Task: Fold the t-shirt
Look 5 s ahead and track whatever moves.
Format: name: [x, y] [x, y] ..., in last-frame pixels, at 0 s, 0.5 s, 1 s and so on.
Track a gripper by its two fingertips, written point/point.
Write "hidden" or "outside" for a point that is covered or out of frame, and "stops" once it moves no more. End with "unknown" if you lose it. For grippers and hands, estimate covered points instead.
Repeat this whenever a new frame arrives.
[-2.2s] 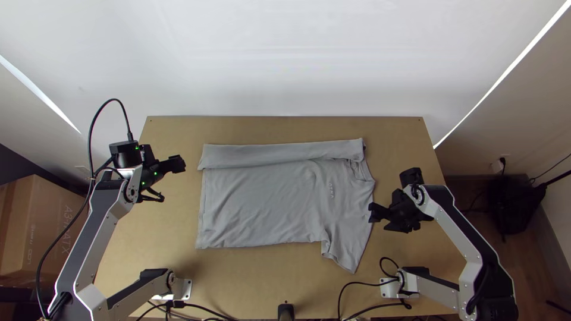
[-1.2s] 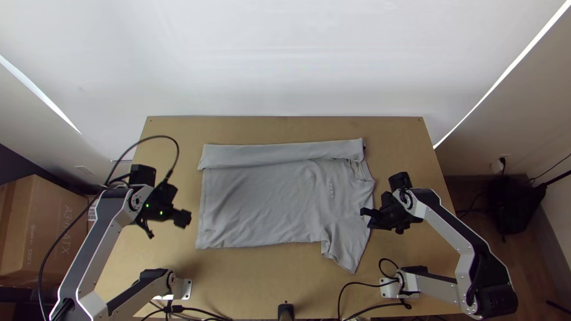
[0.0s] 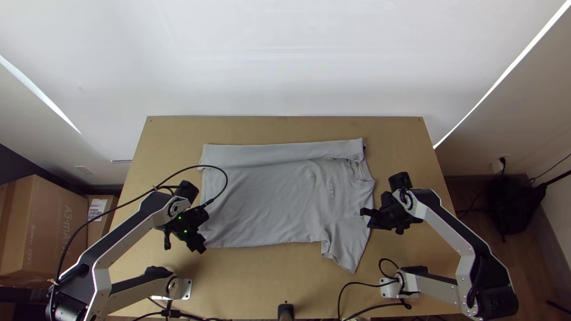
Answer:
grey t-shirt: [290, 197] [291, 196] [290, 190] [289, 182] [288, 175] [286, 171] [284, 169] [283, 166] stops
robot's left gripper: [192, 238]/[207, 255] [189, 236]/[204, 250] [185, 222]/[201, 236] [182, 204]/[199, 218] [179, 181]/[198, 194] [182, 167]/[202, 179] [187, 153]/[206, 163] [192, 140]/[210, 149] [196, 142]/[212, 150] [198, 143]/[214, 150] [195, 141]/[212, 146]
robot's right gripper: [356, 222]/[378, 228] [366, 218]/[387, 226] [371, 203]/[393, 210] [376, 188]/[399, 195] [377, 179]/[399, 186] [372, 170]/[394, 175] [358, 152]/[380, 156] [350, 139]/[371, 144] [346, 136]/[366, 141] [348, 135]/[367, 140] [352, 136]/[372, 142]

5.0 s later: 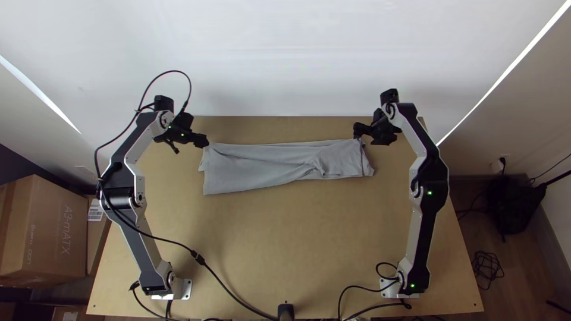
grey t-shirt: [283, 164] [283, 164] [283, 164] [279, 164] [265, 165] [232, 167] [250, 159] [265, 159] [272, 160] stops
robot's left gripper: [195, 141]/[212, 146] [180, 145]/[196, 144] [193, 163]/[206, 161] [219, 160]/[233, 161] [190, 161]/[204, 158] [158, 163]/[173, 159] [218, 133]/[235, 136] [260, 135]/[278, 138] [285, 141]/[302, 146] [291, 131]/[309, 136] [239, 95]/[259, 96]
robot's right gripper: [352, 136]/[372, 142] [359, 118]/[375, 132] [360, 118]/[374, 133] [359, 121]/[374, 136] [361, 123]/[375, 138] [362, 126]/[376, 141] [361, 129]/[375, 144] [364, 128]/[378, 143] [359, 140]/[373, 154] [335, 148]/[354, 156] [297, 144]/[319, 146]

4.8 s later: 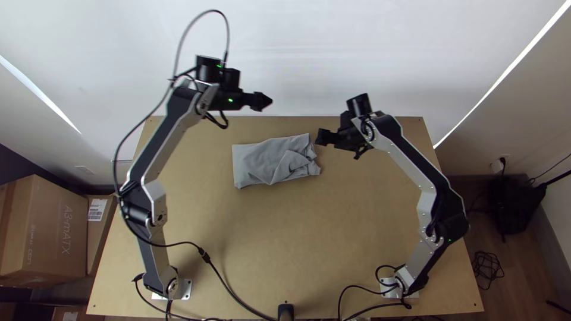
robot's left gripper: [259, 101]/[279, 104] [210, 92]/[231, 91] [194, 97]/[215, 95] [191, 97]/[212, 94] [189, 98]/[210, 95] [172, 96]/[194, 91] [168, 94]/[189, 90] stops
robot's right gripper: [313, 142]/[334, 146] [288, 149]/[309, 150] [289, 161]/[309, 162] [306, 164]/[326, 166] [296, 153]/[317, 153] [267, 153]/[287, 150] [283, 164]/[303, 164] [307, 149]/[326, 151] [300, 145]/[317, 149] [292, 151]/[309, 155] [295, 151]/[310, 156]

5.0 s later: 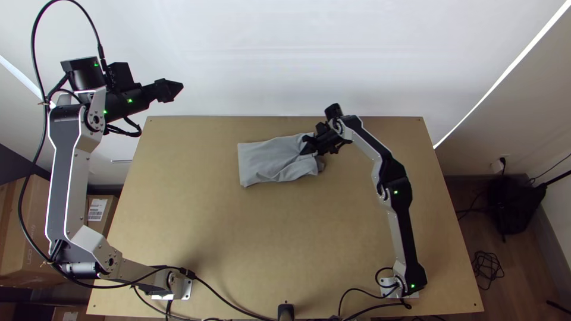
grey t-shirt: [279, 160] [307, 157] [332, 154] [370, 142] [405, 142] stops
robot's left gripper: [168, 92]/[189, 87] [167, 92]/[189, 86] [165, 91]/[187, 86] [164, 90]/[186, 86] [163, 93]/[185, 89] [159, 94]/[182, 90] [128, 95]/[158, 94] [79, 130]/[118, 127] [103, 170]/[137, 167] [130, 183]/[160, 182] [144, 187]/[172, 187]
robot's right gripper: [295, 151]/[310, 156] [331, 156]/[347, 161] [348, 149]/[364, 157] [387, 135]/[400, 149] [423, 140]/[433, 157] [455, 129]/[471, 146] [490, 105]/[519, 121] [500, 116]/[537, 132] [486, 152]/[520, 169] [467, 169]/[498, 184] [417, 185]/[447, 191]

